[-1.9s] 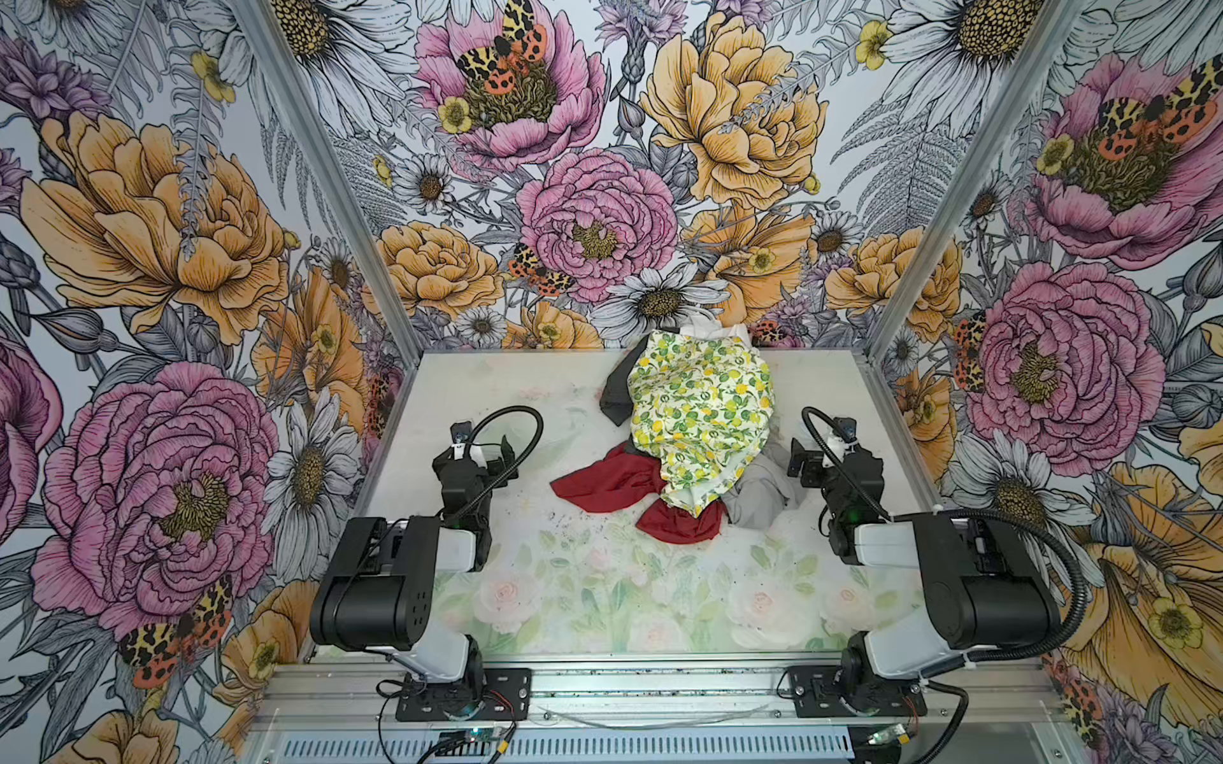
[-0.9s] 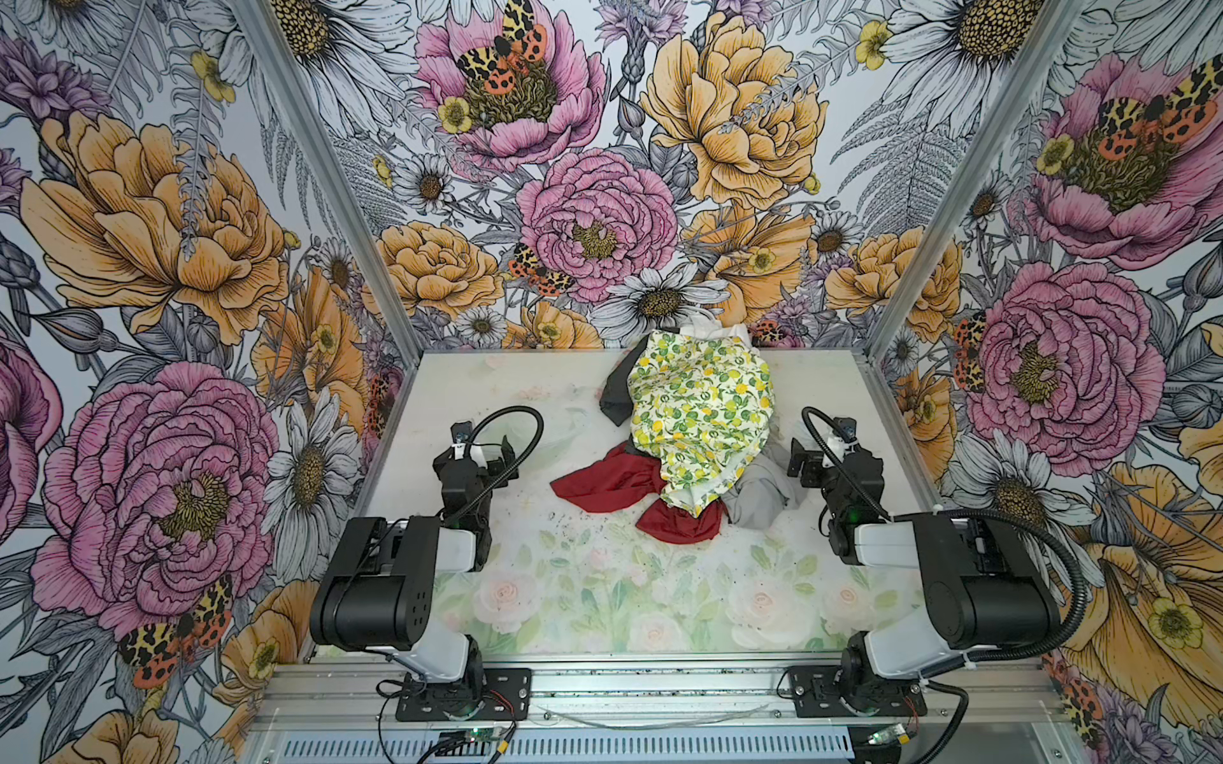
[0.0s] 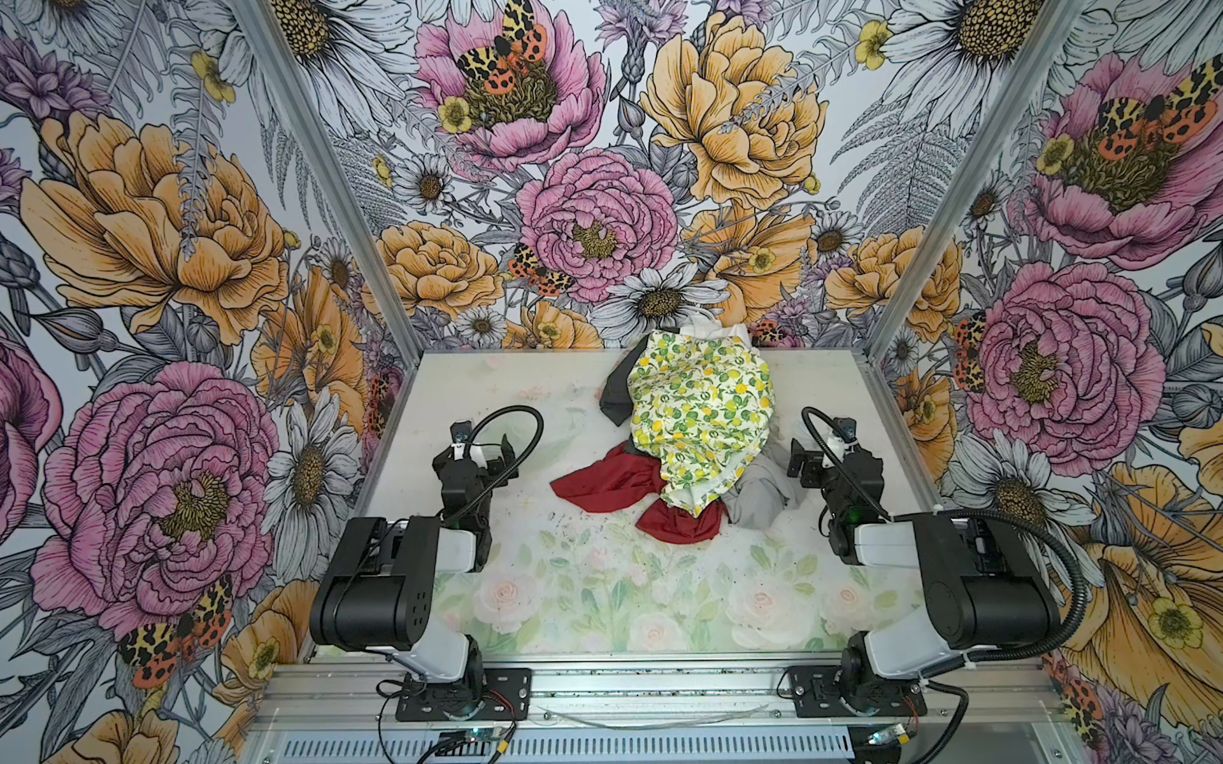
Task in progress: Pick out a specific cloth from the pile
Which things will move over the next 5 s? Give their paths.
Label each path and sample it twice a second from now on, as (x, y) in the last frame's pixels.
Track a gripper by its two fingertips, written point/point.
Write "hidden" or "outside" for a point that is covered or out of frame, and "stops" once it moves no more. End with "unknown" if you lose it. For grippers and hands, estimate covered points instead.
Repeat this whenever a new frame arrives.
robot's left gripper: (458, 445)/(506, 438) (451, 425)/(502, 417) (448, 399)/(500, 384) (460, 392)/(511, 376) (515, 396)/(562, 385) (571, 445)/(614, 438) (598, 475)/(641, 479) (593, 484)/(633, 492) (597, 488)/(629, 495) (615, 486)/(623, 487) (622, 467)/(624, 467)
robot's right gripper: (794, 441)/(843, 444) (807, 436)/(859, 443) (846, 403)/(903, 422) (863, 346)/(925, 366) (792, 375)/(847, 381) (737, 427)/(785, 421) (720, 451)/(762, 442) (716, 456)/(757, 446) (720, 452)/(761, 444) stops

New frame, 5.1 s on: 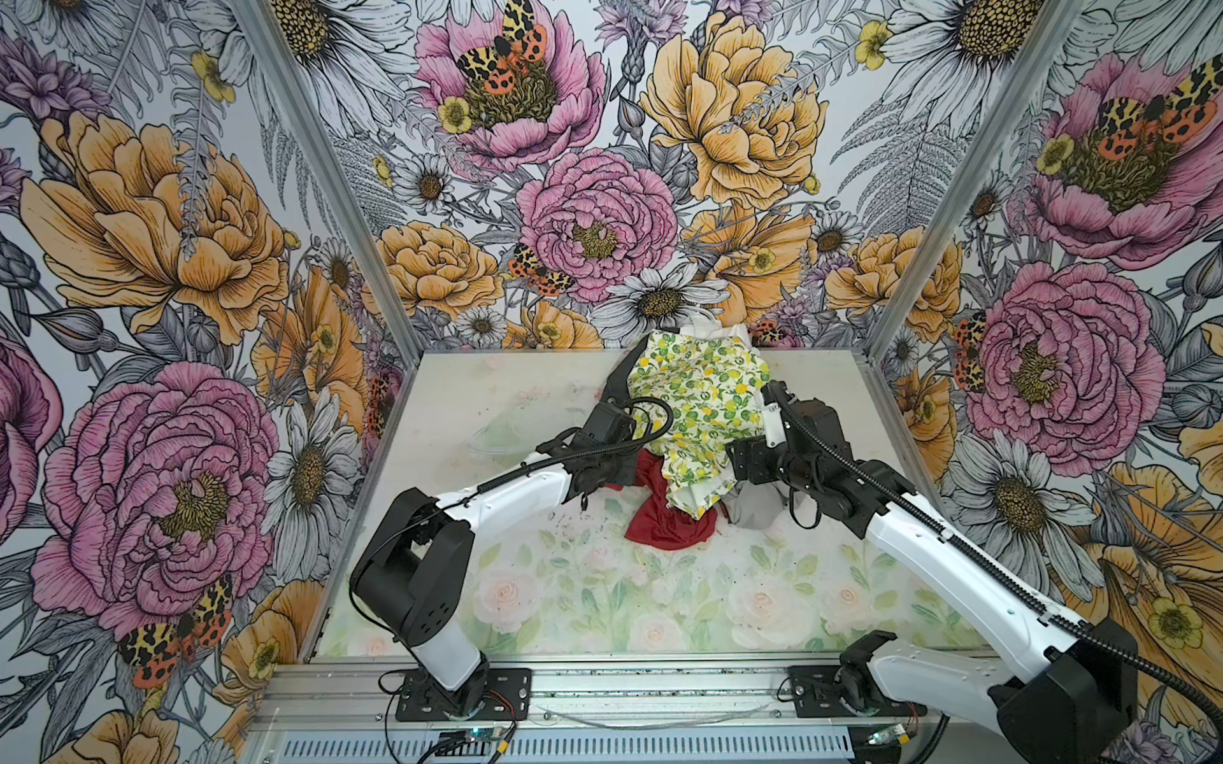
red cloth: (657, 497) (633, 500) (614, 479) (587, 455) (567, 443) (558, 433) (555, 426) (572, 438) (586, 442) (599, 437) (604, 428)
robot's left gripper: (622, 460)/(624, 460) (614, 431)/(617, 431) (592, 399)/(594, 399) (541, 363)/(543, 363) (525, 356)/(528, 355) (507, 363)/(509, 362) (492, 408)/(500, 404) (521, 463)/(565, 450) (537, 454)/(585, 457) (550, 427)/(598, 429) (580, 400)/(583, 401)
robot's right gripper: (727, 447)/(768, 440) (724, 443)/(766, 435) (704, 447)/(744, 433) (669, 460)/(708, 434) (611, 484)/(644, 450) (589, 430)/(590, 429) (552, 369)/(554, 368) (562, 383)/(564, 382) (569, 384)/(570, 384) stops

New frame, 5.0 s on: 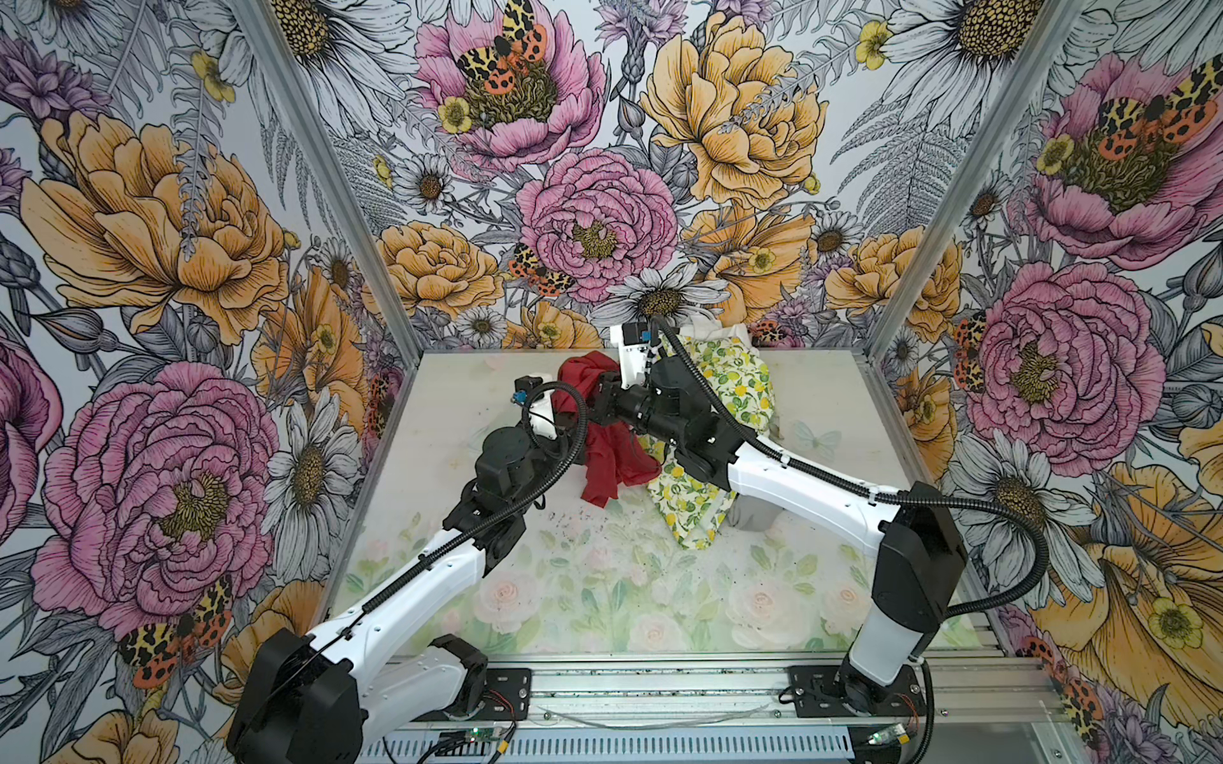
red cloth: (604, 428) (579, 439) (543, 424) (469, 393) (454, 391) (464, 410) (486, 436) (497, 443) (485, 416) (474, 411) (474, 411)
robot's left gripper: (580, 400)/(583, 401) (536, 389)/(540, 389) (487, 369)/(491, 367) (402, 320)/(407, 317) (398, 327)/(403, 325) (409, 348)/(413, 346) (464, 419)/(468, 417) (490, 459)/(493, 457) (477, 431)/(480, 429) (460, 430)/(472, 419) (445, 430)/(478, 405)
robot's right gripper: (574, 376)/(575, 376) (577, 391)/(598, 386) (603, 416)/(633, 404) (635, 430)/(667, 418) (643, 440)/(675, 427) (643, 440)/(675, 427) (647, 447)/(679, 433) (655, 450)/(687, 437) (669, 442)/(703, 431) stops

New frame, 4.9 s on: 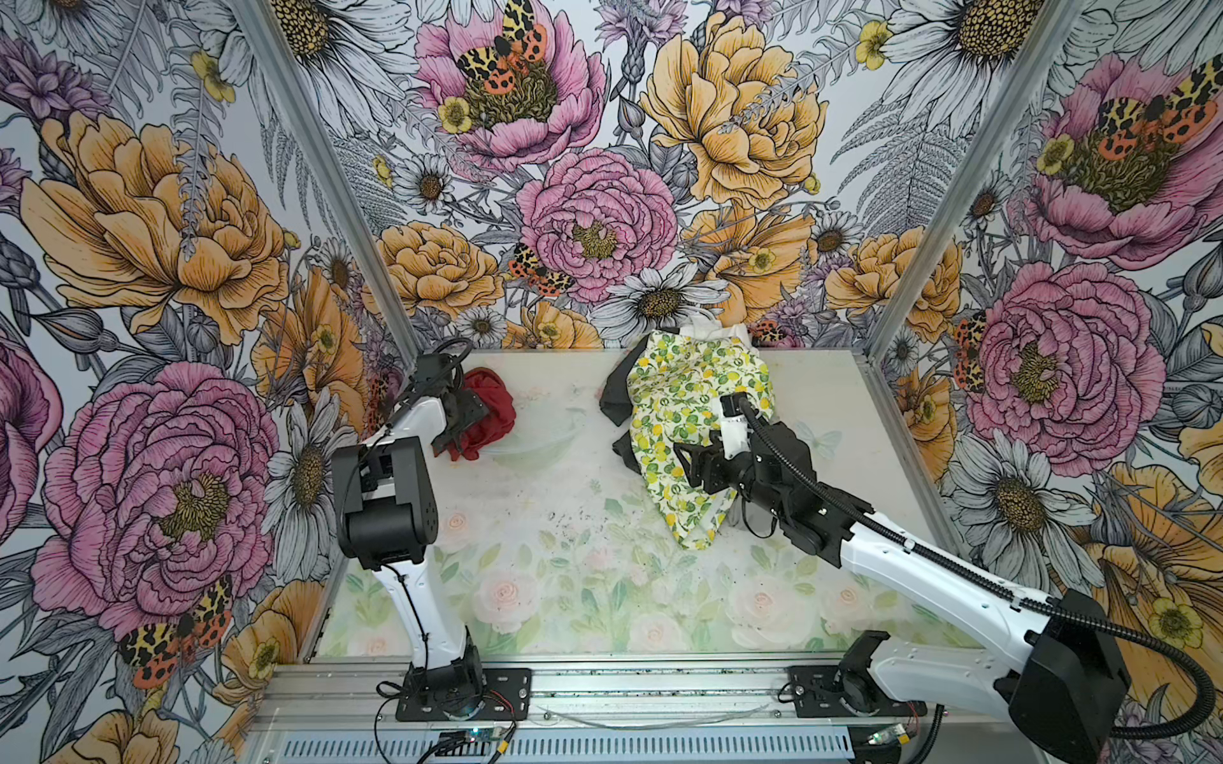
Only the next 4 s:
robot's left gripper: (447, 434)/(478, 411) (443, 407)/(484, 382) (465, 398)/(510, 383) (460, 427)/(506, 415) (446, 437)/(495, 426) (448, 441)/(497, 432) stops
robot's right gripper: (675, 446)/(709, 435) (676, 446)/(715, 432) (718, 409)/(768, 399) (781, 422)/(836, 421) (812, 437)/(867, 443) (800, 451)/(852, 455) (796, 451)/(845, 455) (798, 438)/(847, 442) (795, 440)/(844, 443)

